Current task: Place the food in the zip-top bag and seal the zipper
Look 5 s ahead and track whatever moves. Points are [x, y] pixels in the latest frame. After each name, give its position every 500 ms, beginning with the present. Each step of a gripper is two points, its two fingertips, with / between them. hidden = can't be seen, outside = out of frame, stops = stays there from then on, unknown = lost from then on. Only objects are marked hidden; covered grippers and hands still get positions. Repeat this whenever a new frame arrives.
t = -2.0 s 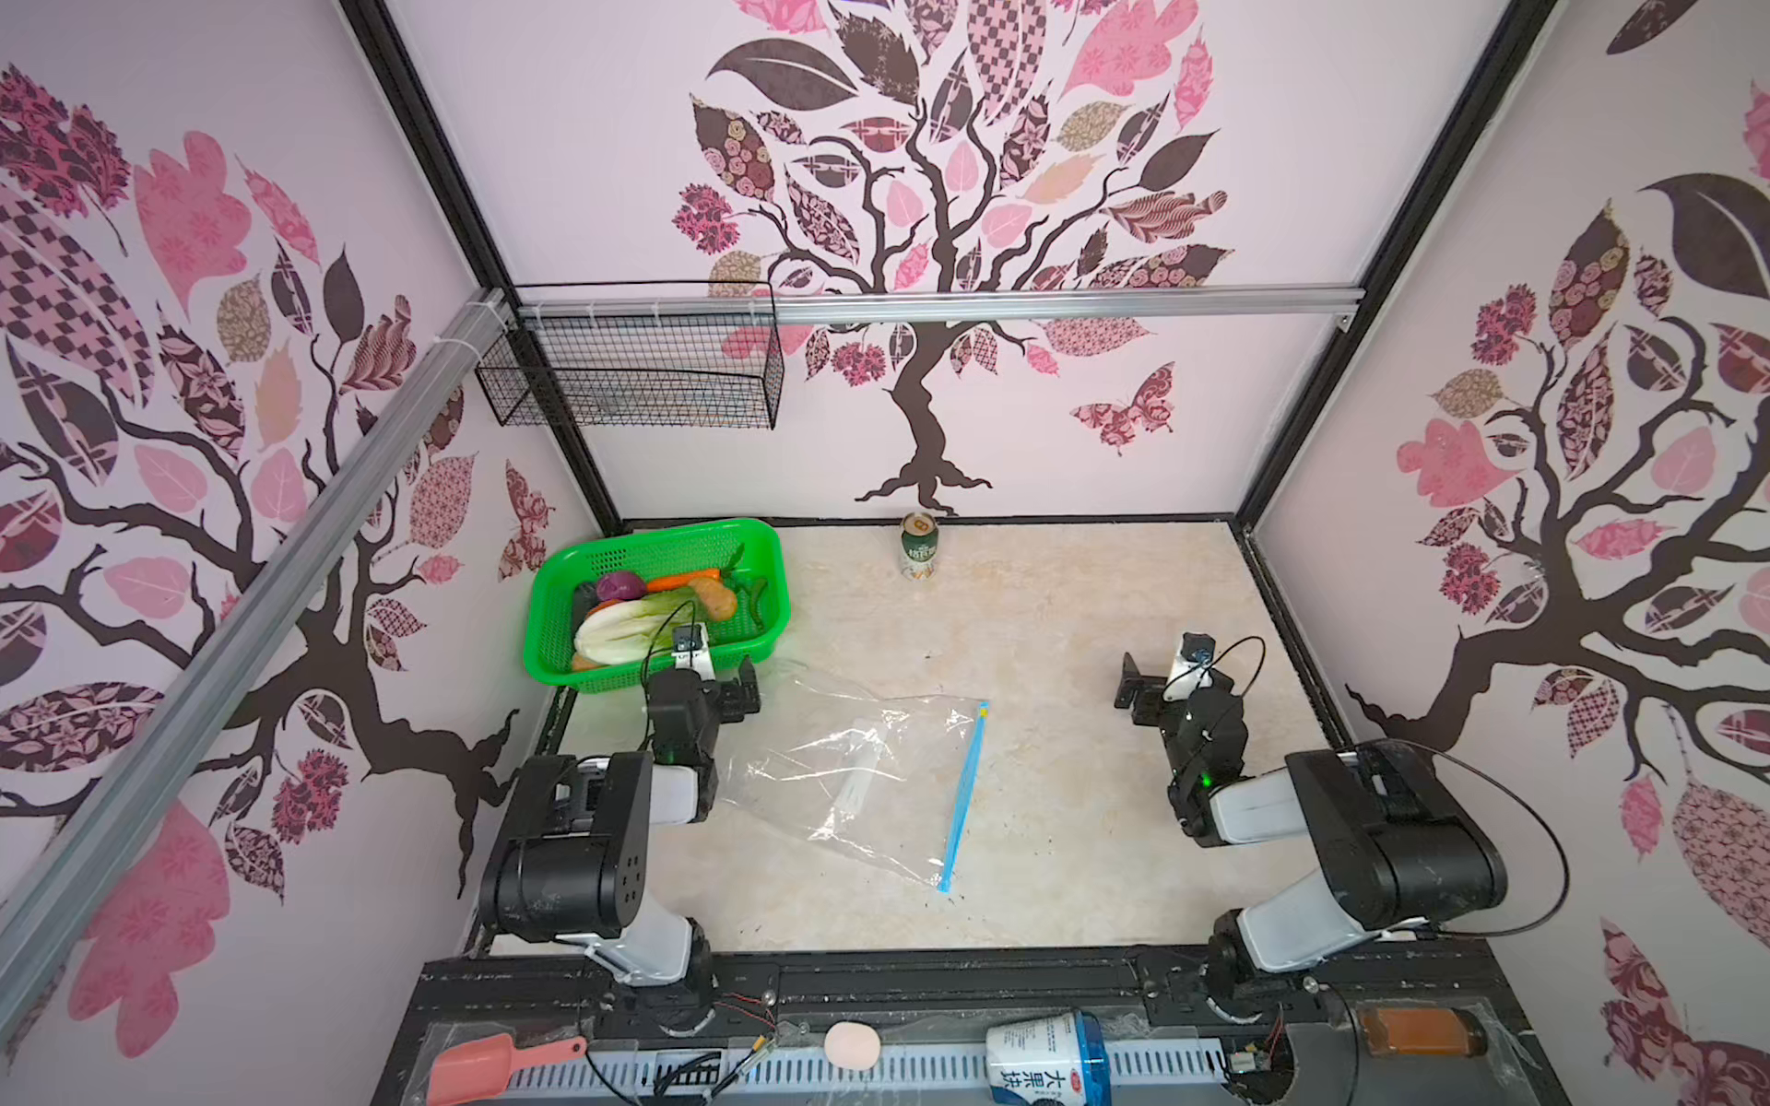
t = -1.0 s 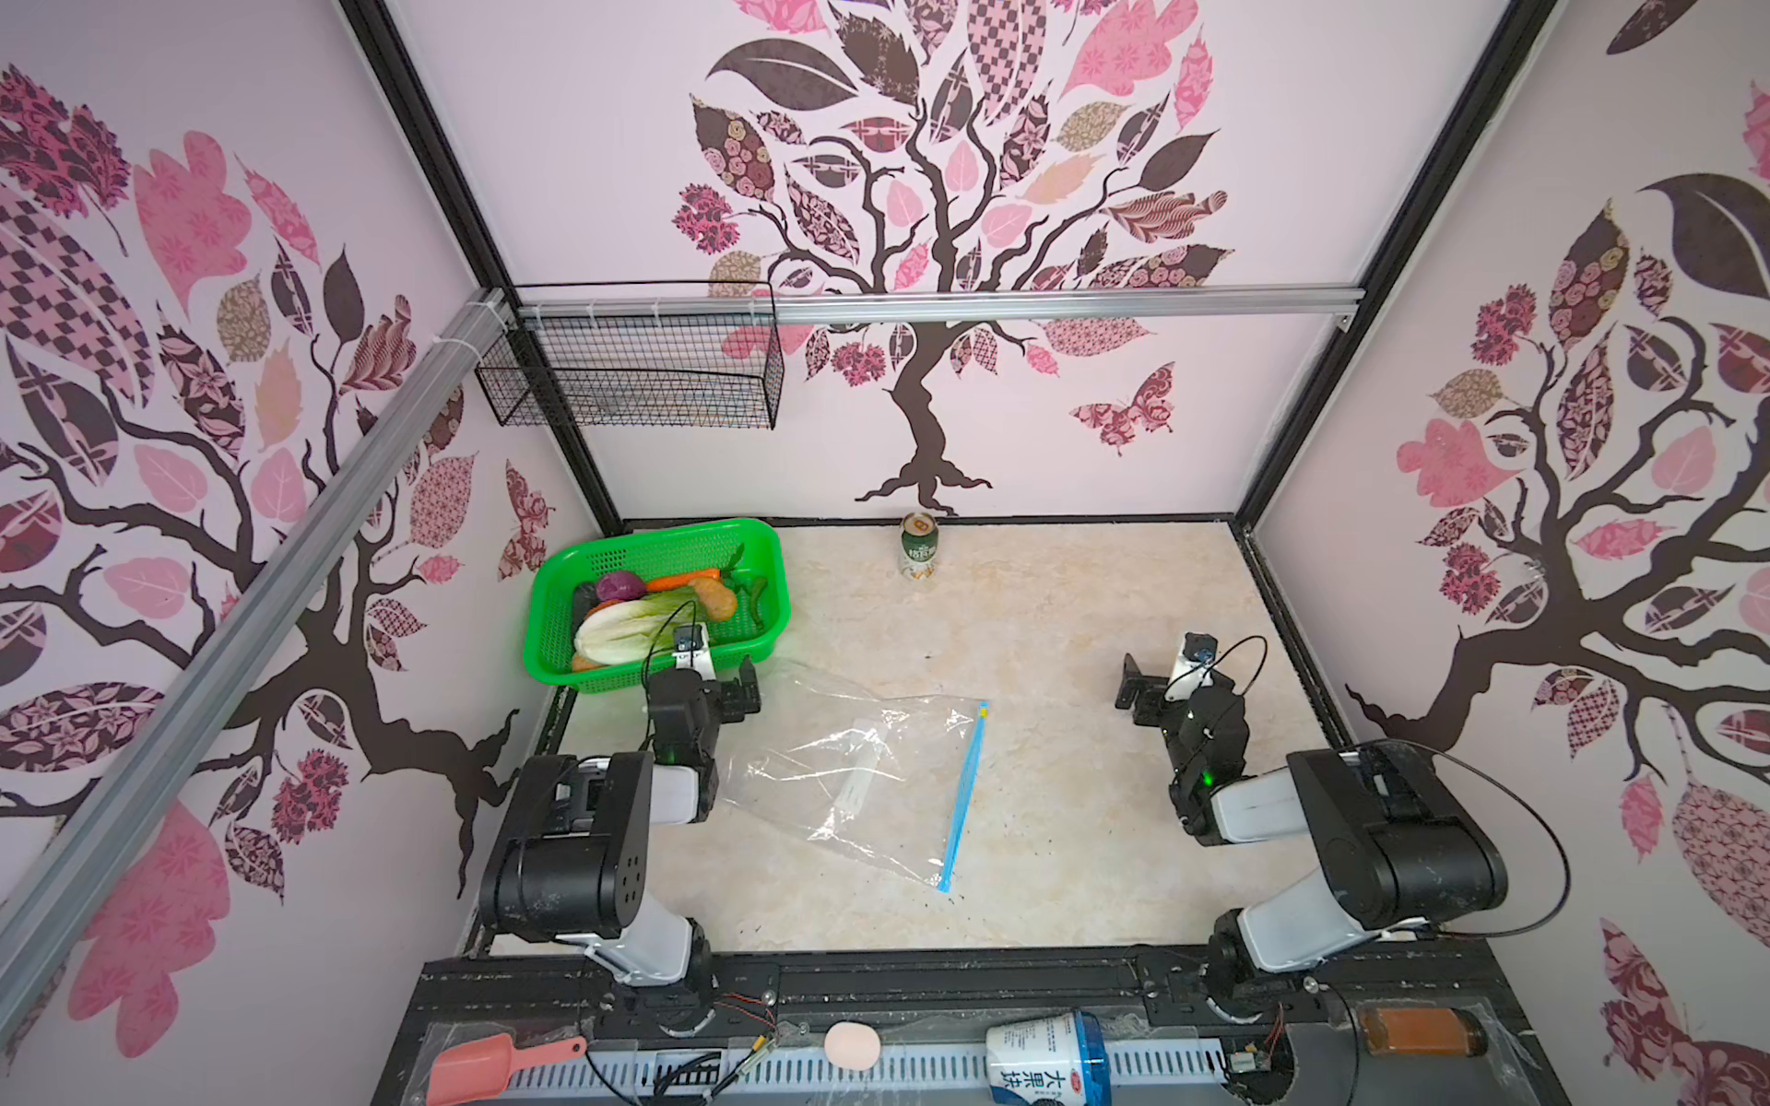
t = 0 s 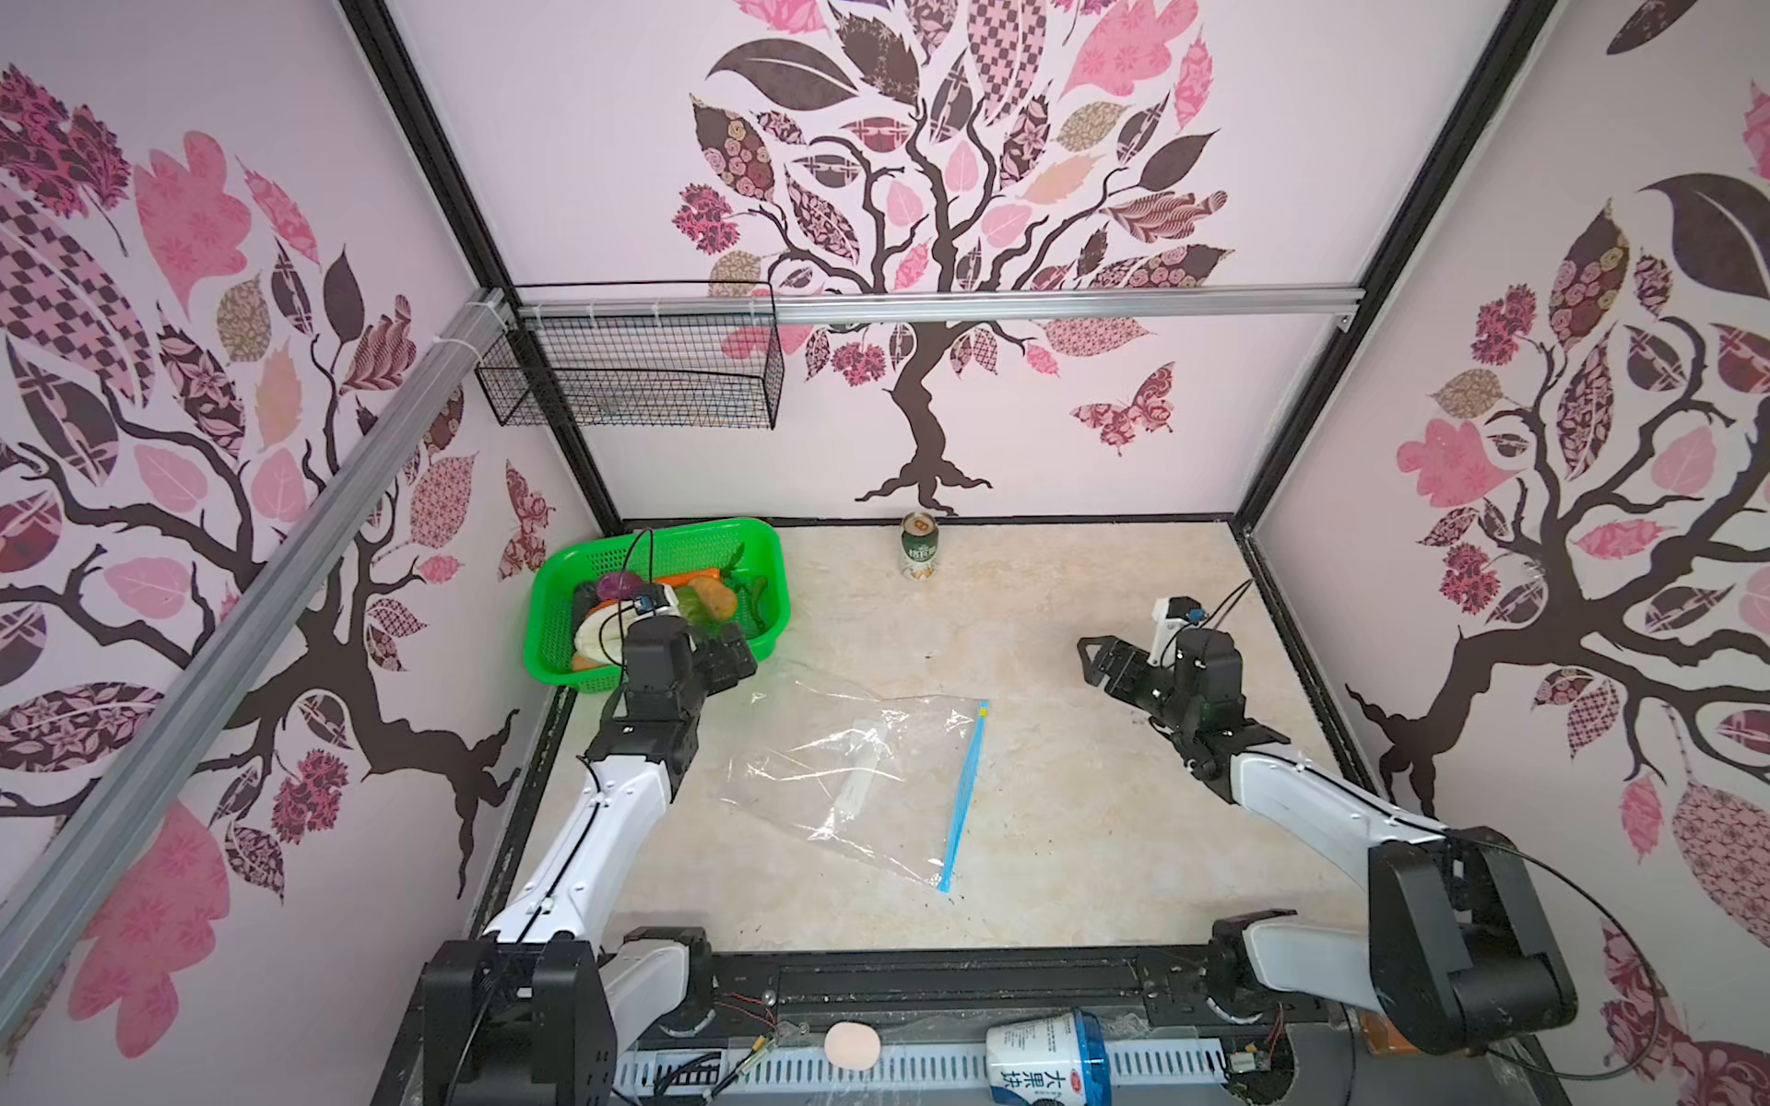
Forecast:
clear zip-top bag with blue zipper: [852, 771] [852, 771] [852, 771] [857, 762] [862, 751] [890, 702] [885, 711] [899, 702] [1049, 649] [1054, 629] [1061, 632]
robot's left gripper: [675, 653]/[741, 629] [825, 711]/[889, 709] [922, 754]/[974, 772] [938, 767]/[964, 779] [952, 759]/[954, 760] [970, 684]/[972, 685] [964, 695]/[967, 695] [973, 689]/[976, 690] [1043, 630]/[1045, 631] [983, 669]/[985, 668] [994, 665]/[996, 665]
robot's right gripper: [1079, 643]/[1122, 659] [1046, 692]/[1090, 711] [1069, 700]/[1120, 722] [1071, 701]/[1124, 722] [1052, 700]/[1095, 719] [997, 695]/[1020, 702] [988, 692]/[1007, 694] [990, 689]/[990, 690] [1113, 622]/[1114, 622] [1064, 651]/[1064, 651] [1068, 648]/[1068, 648]

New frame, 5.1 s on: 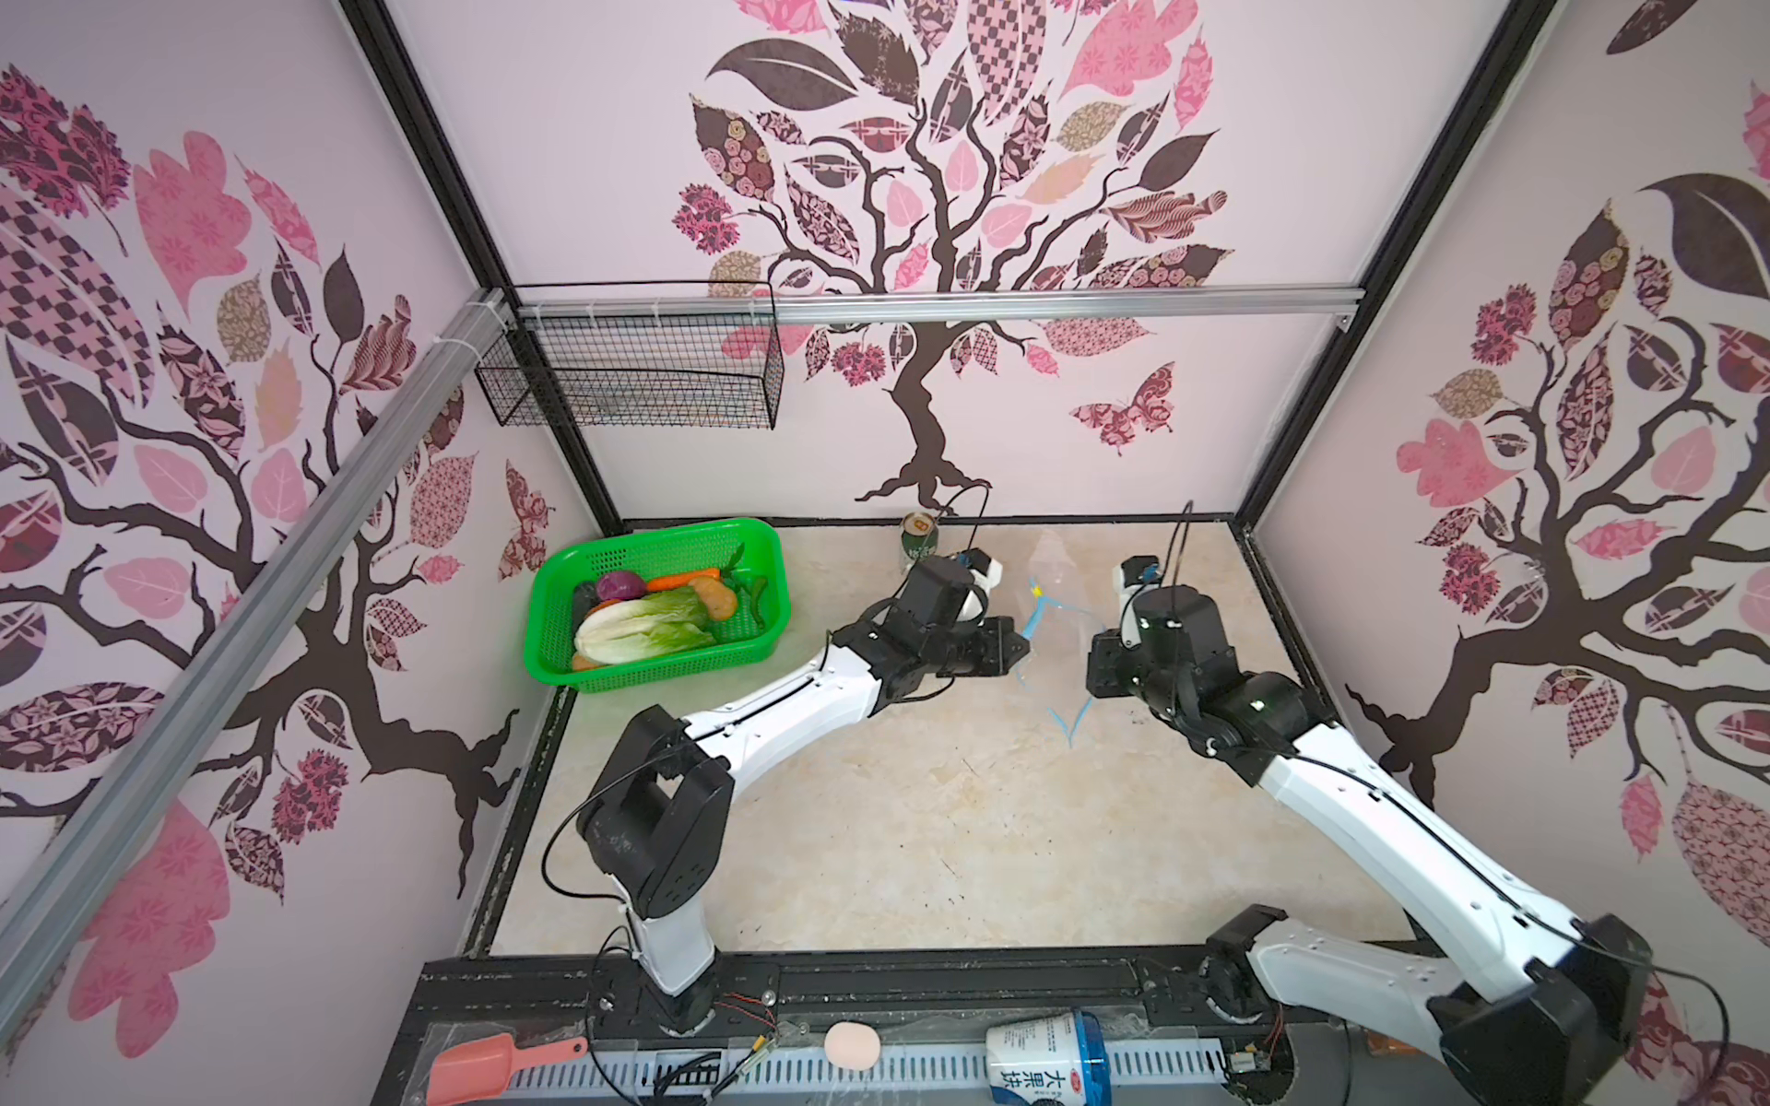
clear zip-top bag with blue zipper: [1062, 633] [1065, 680] [1071, 703] stops
green plastic basket: [655, 600] [655, 600] [655, 600] [655, 600] [655, 600] [691, 615] [780, 653] [791, 664] stops
orange-brown oval food: [713, 597] [713, 597] [713, 597] [713, 597] hidden hidden hidden hidden [849, 675] stops
carrot with green leaves: [691, 578] [691, 578] [691, 578] [691, 578] [691, 578] [729, 592] [821, 628] hidden hidden hidden hidden
purple onion: [619, 589] [619, 589] [619, 589] [619, 589] [619, 589] [657, 597] [752, 617] [766, 625] hidden hidden hidden
napa cabbage: [642, 630] [642, 630] [642, 630] [642, 630] [642, 630] [674, 643] [755, 675] [766, 688] stops
dark eggplant: [584, 603] [584, 603] [584, 603] [584, 603] [584, 603] [621, 609] [713, 625] [730, 628] stops
green chili pepper: [755, 603] [755, 603] [755, 603] hidden hidden hidden hidden [893, 697] stops
small brown potato: [586, 658] [586, 658] [586, 658] [586, 658] [586, 658] hidden [697, 688] hidden hidden hidden hidden
robot's left gripper: [1026, 648]/[1028, 647] [1089, 657]/[1091, 656] [946, 721]/[972, 717] [809, 626]/[863, 612] [763, 604]/[814, 589] [802, 624]/[851, 613] [887, 714]/[938, 711] [848, 689]/[902, 681] [828, 634]/[878, 627] [825, 671]/[875, 664] [831, 686]/[876, 679]
robot's right gripper: [1095, 639]/[1096, 639] [1136, 619]/[1137, 619] [1031, 689]/[1032, 689] [1034, 660]/[1034, 660] stops

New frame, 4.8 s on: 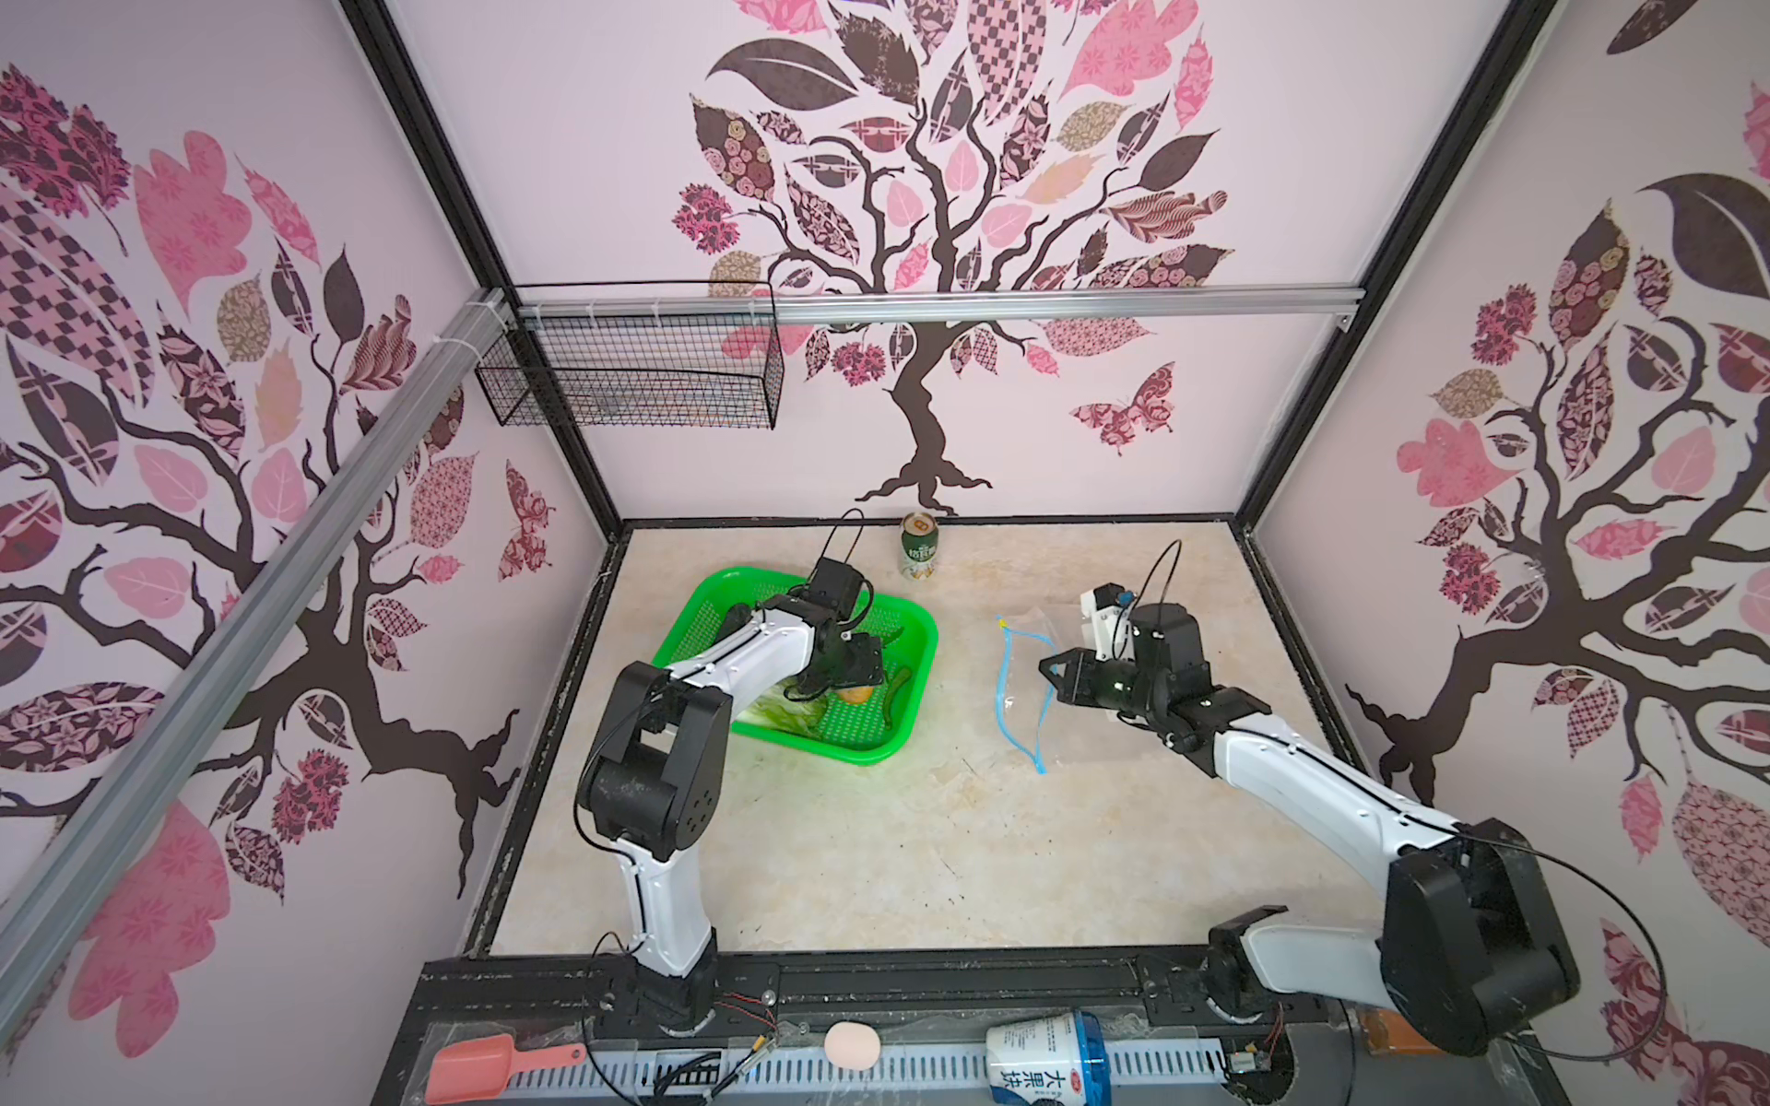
orange-brown oval food: [855, 677] [855, 677] hidden [938, 644] [979, 670] [1002, 680] [1058, 709] [1126, 747] stops
robot's left gripper: [828, 680]/[877, 674] [837, 683]/[871, 679] [834, 646]/[869, 642] [931, 650]/[962, 651] [985, 685]/[1012, 686] [998, 691]/[1027, 692] [984, 699]/[1030, 700] [929, 626]/[976, 623] [834, 612]/[873, 593] [835, 643]/[862, 609] [839, 654]/[857, 622]

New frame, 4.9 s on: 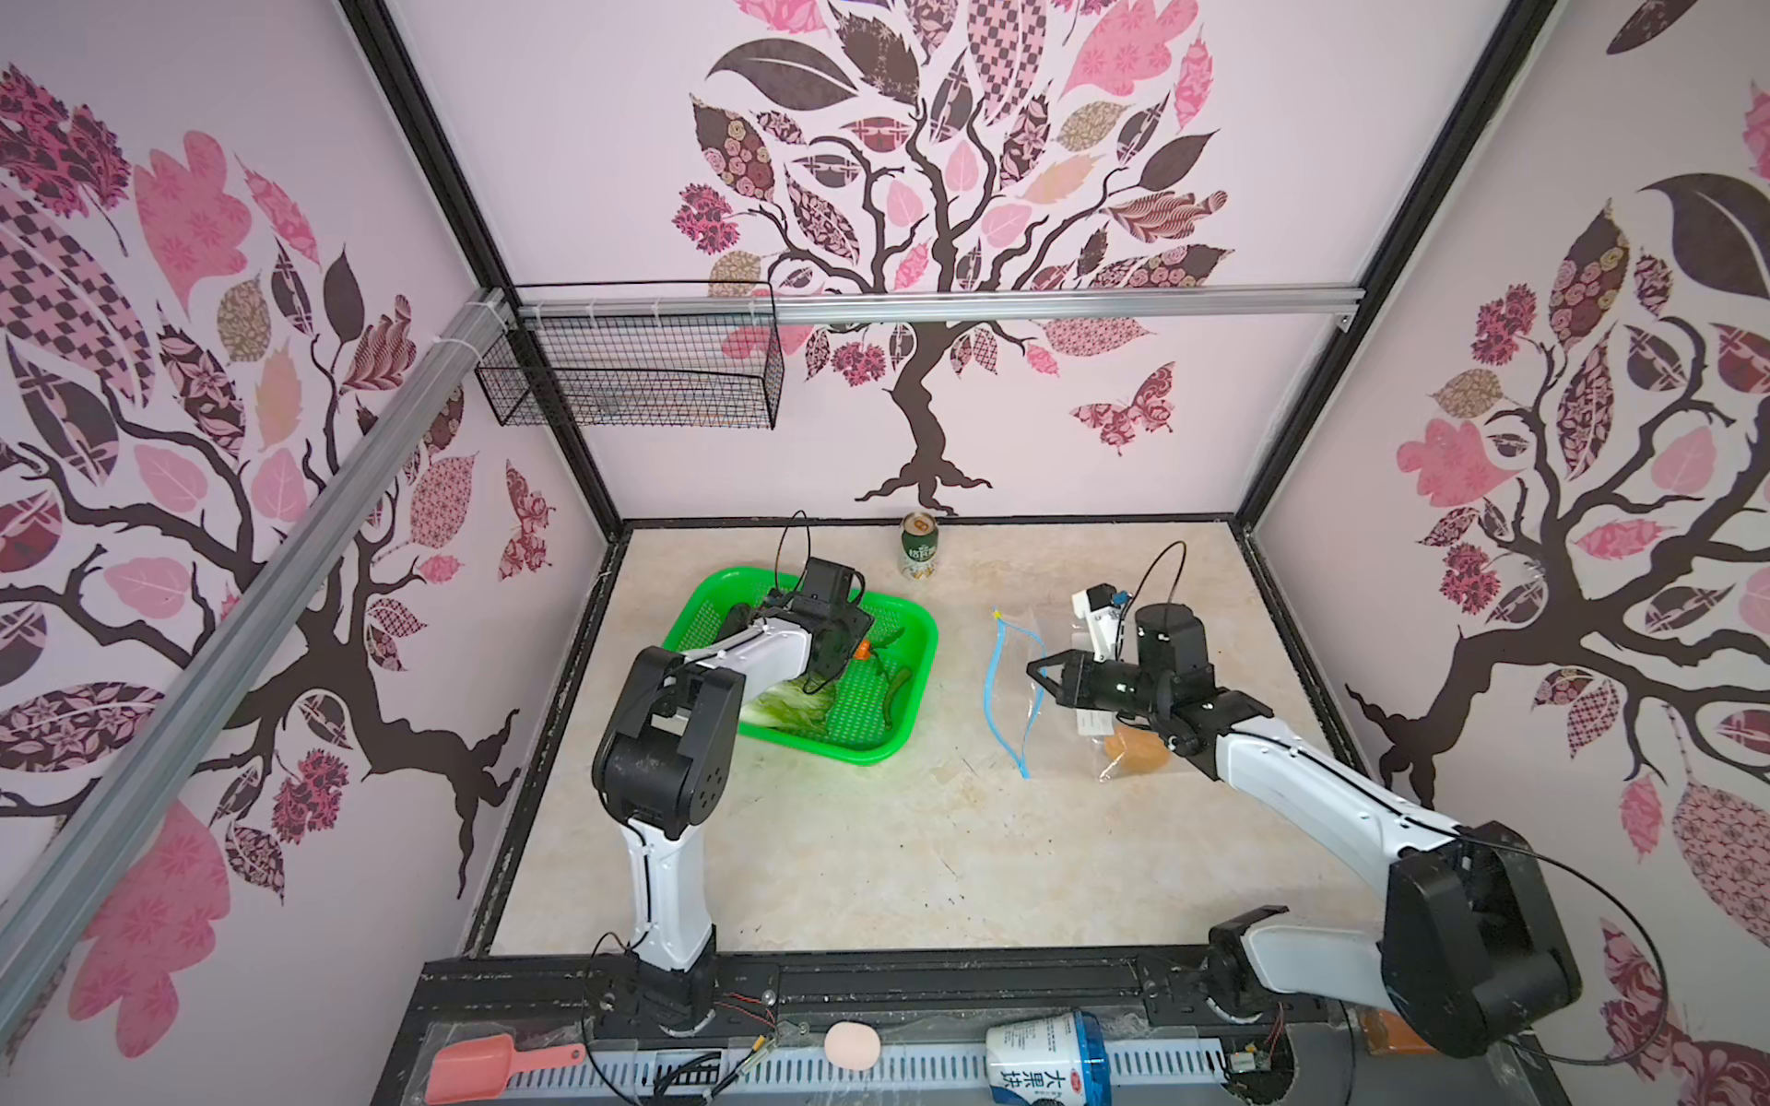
orange-brown oval food: [1134, 749] [1134, 749] [1134, 749] [1133, 748] [1131, 747] [1112, 744] [1096, 740] [1099, 736] [1103, 733] [1115, 733] [1134, 735]
carrot with green leaves: [838, 641] [835, 634] [833, 626] [883, 626] [941, 627] [965, 613] [983, 613] [996, 663] [1018, 705] [1051, 722] [1059, 724]
robot's left gripper: [839, 653]/[859, 620] [843, 649]/[853, 630] [839, 640]/[847, 627] [850, 607]/[864, 596] [934, 639]/[951, 638] [966, 614]/[982, 615] [982, 627]/[998, 629] [974, 667]/[993, 671] [969, 682]/[1012, 696] [886, 615]/[933, 616] [777, 608]/[825, 586]

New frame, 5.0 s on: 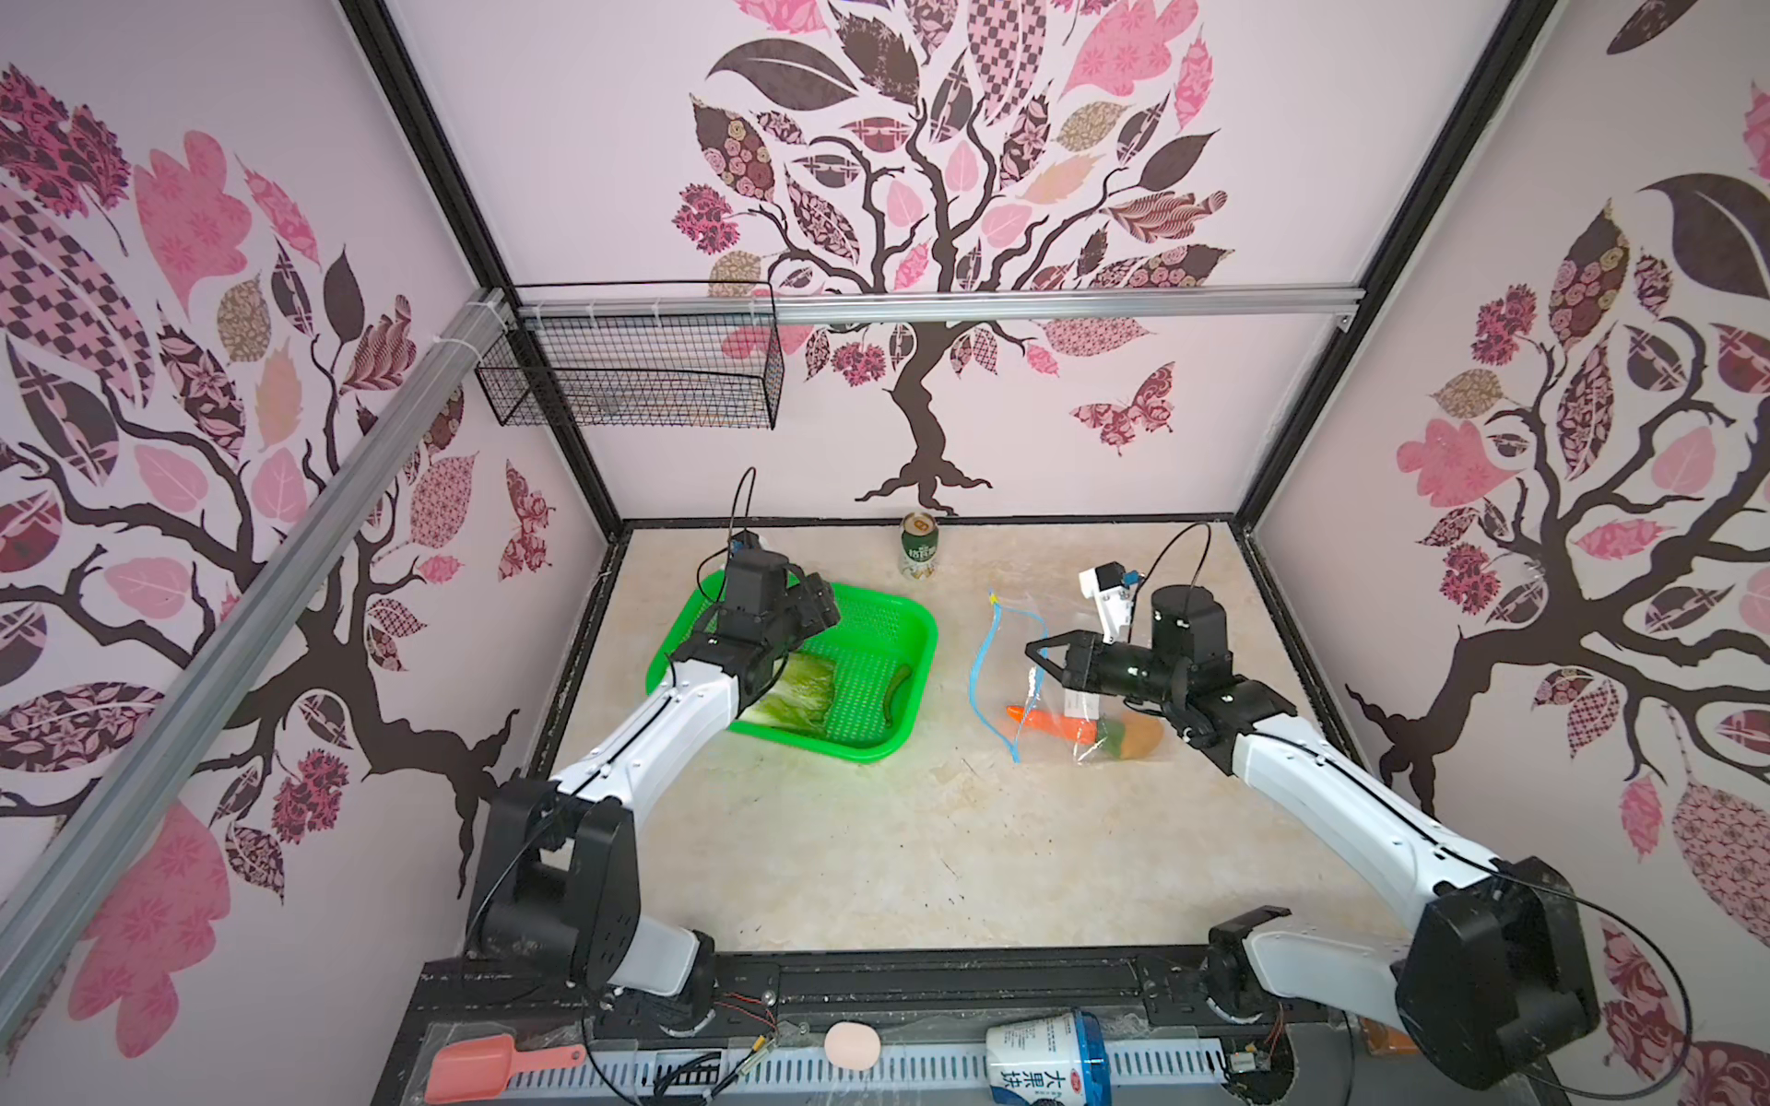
purple onion: hidden hidden hidden [841, 641] hidden hidden hidden hidden hidden [971, 654] [1026, 682]
robot's left gripper: [783, 609]/[830, 588] [735, 605]/[778, 572] [759, 612]/[800, 583] [813, 630]/[853, 605] [807, 638]/[863, 622] [822, 641]/[881, 648] [818, 646]/[873, 655] [830, 629]/[869, 634] [840, 620]/[880, 618] [968, 662]/[1004, 669] [1004, 686]/[1041, 695]

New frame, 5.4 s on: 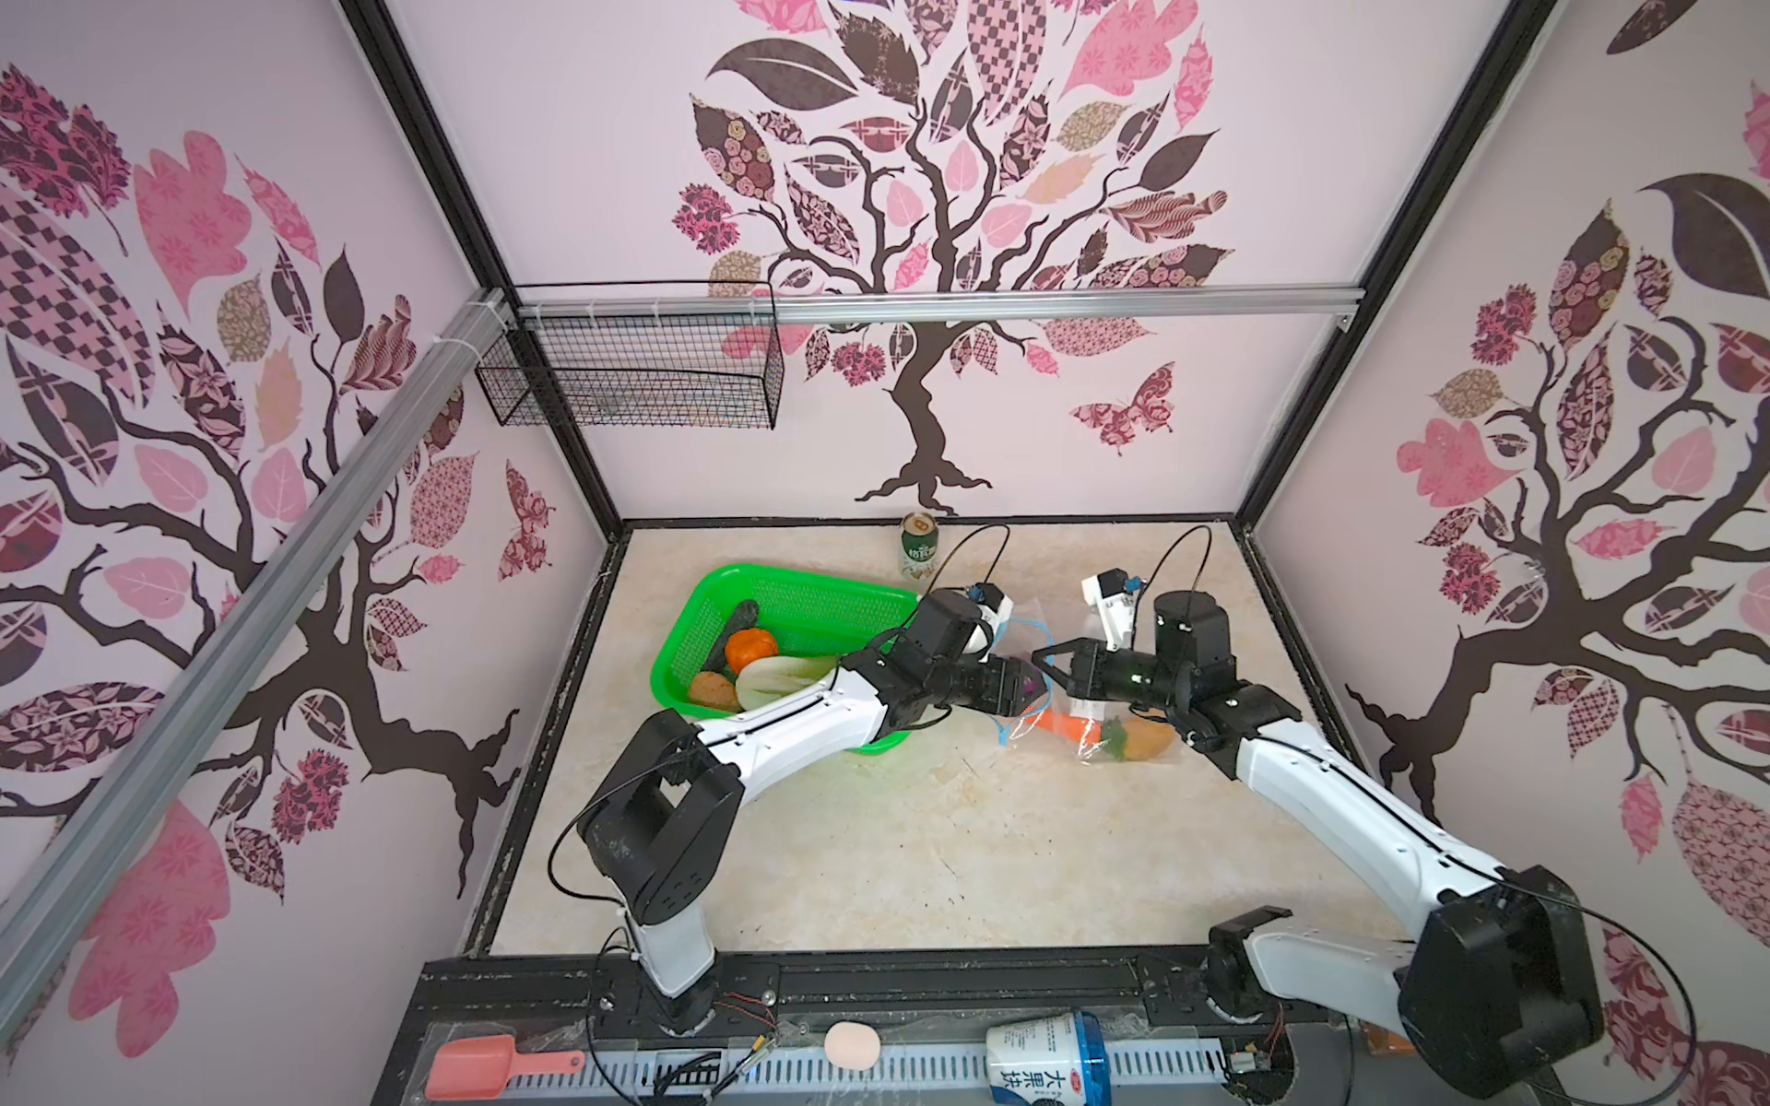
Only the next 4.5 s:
clear zip-top bag with blue zipper: [1076, 688] [1073, 690] [1067, 691] [1058, 683] [1048, 669] [1037, 655] [1080, 645] [1111, 640] [1092, 659] [1073, 677]
orange-brown oval food: [1142, 735] [1144, 735] [1142, 734] [1124, 727] [1097, 717] [1070, 708] [1133, 699] [1180, 696] [1163, 717] [1145, 738]
carrot with green leaves: [1067, 724] [1069, 728] [1067, 727] [1055, 714] [1038, 696] [1021, 677] [1076, 679] [1116, 684] [1097, 701] [1079, 719]
purple onion: [1026, 680] [1045, 713] [1052, 729] [1041, 720] [1025, 707] [1009, 694] [1100, 685] [1169, 679] [1148, 688] [1128, 697]
robot's left gripper: [1005, 679]/[1042, 687] [994, 682]/[1045, 691] [941, 639]/[992, 641] [968, 671]/[1000, 671] [989, 689]/[994, 689] [981, 651]/[983, 651] [1000, 606]/[1003, 606] [1030, 658]/[1032, 657] [959, 672]/[990, 665] [835, 614]/[873, 604]
robot's right gripper: [1032, 655]/[1032, 655] [1031, 656]/[1032, 656] [1033, 654]/[1034, 654] [1037, 649]/[1037, 649] [1038, 648]/[1038, 648] [1055, 622]/[1055, 622] [1118, 557]/[1118, 557] [1106, 585]/[1107, 585] [1063, 613]/[1063, 613] [1059, 620]/[1059, 620]

